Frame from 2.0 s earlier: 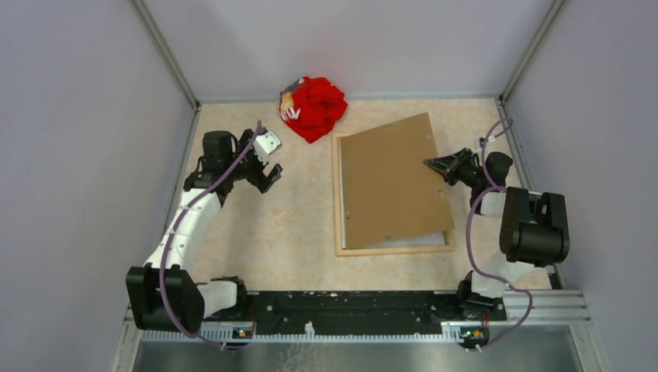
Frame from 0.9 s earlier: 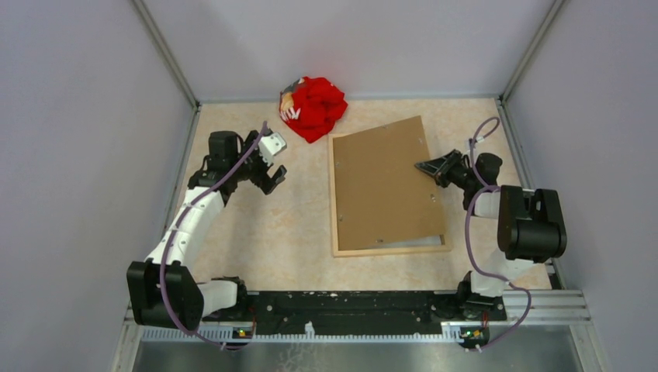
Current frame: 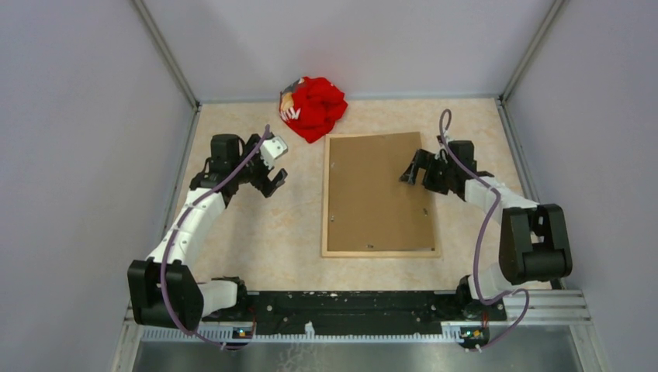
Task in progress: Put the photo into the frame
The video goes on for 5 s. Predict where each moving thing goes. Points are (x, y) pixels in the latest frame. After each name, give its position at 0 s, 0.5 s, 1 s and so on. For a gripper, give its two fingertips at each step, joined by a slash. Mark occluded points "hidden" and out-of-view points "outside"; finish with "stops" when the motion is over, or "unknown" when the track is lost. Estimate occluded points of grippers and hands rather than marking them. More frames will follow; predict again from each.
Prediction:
robot's left gripper: (267, 158)/(284, 181) (267, 160)/(284, 181) (286, 168)/(301, 187) (305, 181)/(318, 194) (278, 149)/(297, 169) (284, 162)/(301, 180) (301, 181)/(314, 196) (315, 190)/(324, 201) (320, 194)/(325, 200) stops
robot's right gripper: (400, 179)/(423, 186) (408, 170)/(433, 175) (402, 150)/(423, 158) (364, 183)/(377, 185) (368, 162)/(381, 171) (341, 178)/(366, 179) (340, 209)/(361, 210) (332, 213)/(348, 214) (330, 215)/(344, 215) (328, 218)/(344, 218) (328, 222)/(344, 221)

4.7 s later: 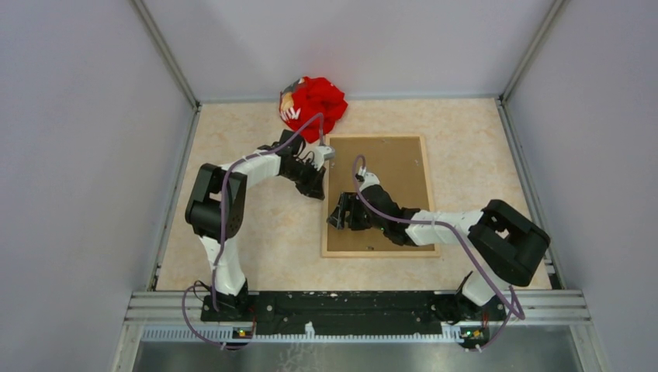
robot's right gripper: (328, 219)/(345, 218) (326, 221)/(342, 221) (320, 220)/(335, 219) (320, 220)/(335, 218) (318, 219)/(332, 218) (316, 220)/(329, 219) (314, 220)/(328, 218) (319, 222)/(333, 220) (319, 224)/(333, 222) (316, 220)/(329, 218) (318, 216)/(334, 214)

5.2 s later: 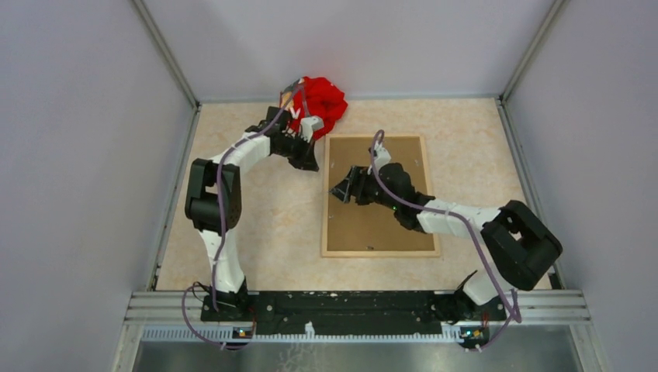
robot's right gripper: (330, 190)/(346, 190) (328, 166)/(342, 169) (324, 170)/(337, 173) (323, 166)/(335, 169) (324, 165)/(335, 168) (322, 164)/(332, 166) (322, 164)/(332, 166) (332, 162)/(342, 165) (327, 162)/(336, 164) stops

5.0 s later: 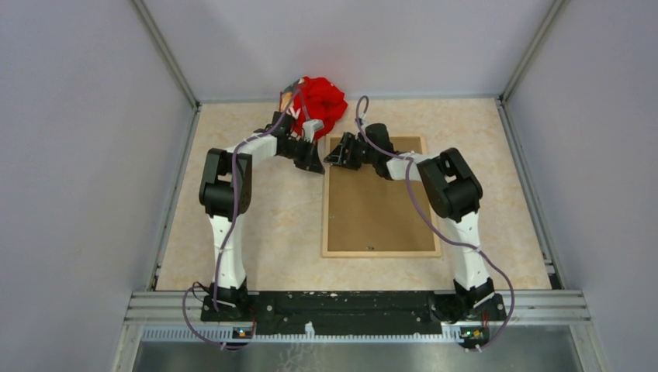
wooden picture frame: (378, 195) (378, 195) (378, 195) (378, 195) (379, 195) (379, 195) (378, 198) (371, 199) (363, 194) stops
brown backing board: (378, 195) (378, 195) (378, 195) (378, 195) (379, 195) (379, 195) (378, 198) (371, 199) (363, 194) stops
robot's left gripper: (325, 172)/(325, 172) (325, 172)/(325, 172) (325, 172)/(325, 172) (325, 172)/(325, 172) (319, 181)/(319, 181) (322, 206)/(322, 206) (326, 213)/(326, 213) (348, 252)/(348, 252) (304, 178)/(307, 187) (281, 169)/(285, 173) (287, 191)/(289, 194)
robot's right gripper: (324, 161)/(332, 164) (324, 161)/(332, 164) (324, 160)/(332, 164) (324, 162)/(333, 166) (350, 142)/(368, 150) (416, 146)/(438, 161) (398, 139)/(419, 151) (336, 138)/(358, 144) (384, 144)/(408, 155) (420, 195)/(444, 211) (413, 189)/(435, 206)

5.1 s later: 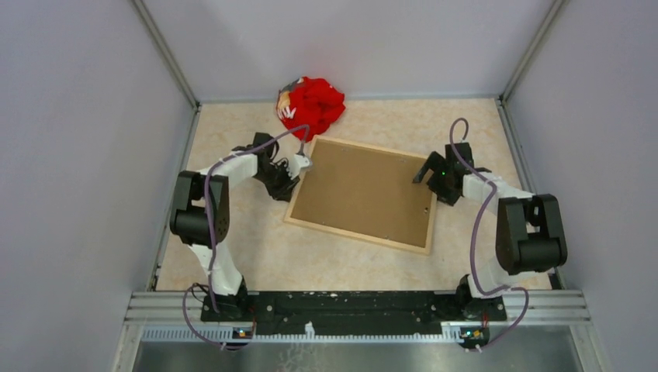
wooden picture frame: (366, 192) (370, 202) stops
brown backing board: (366, 192) (370, 202) stops
robot's left gripper: (289, 197)/(291, 200) (305, 238)/(304, 244) (293, 166)/(299, 174) (299, 167)/(302, 170) stops
robot's right gripper: (414, 182)/(436, 198) (413, 166)/(436, 180) (383, 152)/(407, 162) (327, 193)/(350, 199) (298, 201)/(318, 206) (293, 203)/(312, 210) (292, 204)/(311, 211) (290, 205)/(308, 212) (287, 203)/(305, 210) (296, 205)/(314, 212) (292, 203)/(311, 210)

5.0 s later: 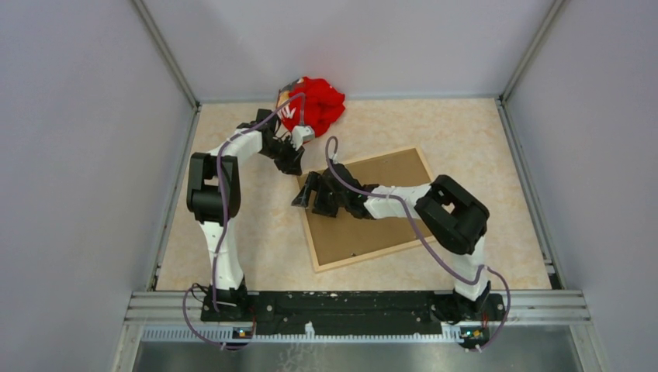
wooden picture frame: (371, 207) (370, 210) (372, 209) (374, 207) (376, 205) (374, 204) (367, 204) (359, 204) stops
brown backing board: (371, 207) (370, 210) (372, 209) (374, 207) (376, 205) (374, 204) (367, 204) (359, 204) stops
robot's left gripper: (299, 171)/(300, 174) (297, 177)/(299, 179) (295, 183)/(296, 185) (294, 185)/(295, 187) (298, 201)/(299, 204) (329, 236)/(328, 240) (332, 224)/(331, 228) (292, 206)/(294, 207) (297, 210)/(298, 211) stops
robot's right gripper: (293, 203)/(312, 210) (343, 195)/(365, 207) (394, 245)/(419, 260) (393, 232)/(417, 248) (406, 205)/(430, 221) (404, 181)/(427, 195) (392, 168)/(416, 181) (349, 180)/(373, 183) (309, 222)/(331, 221) (292, 221)/(312, 220) (289, 222)/(309, 221)

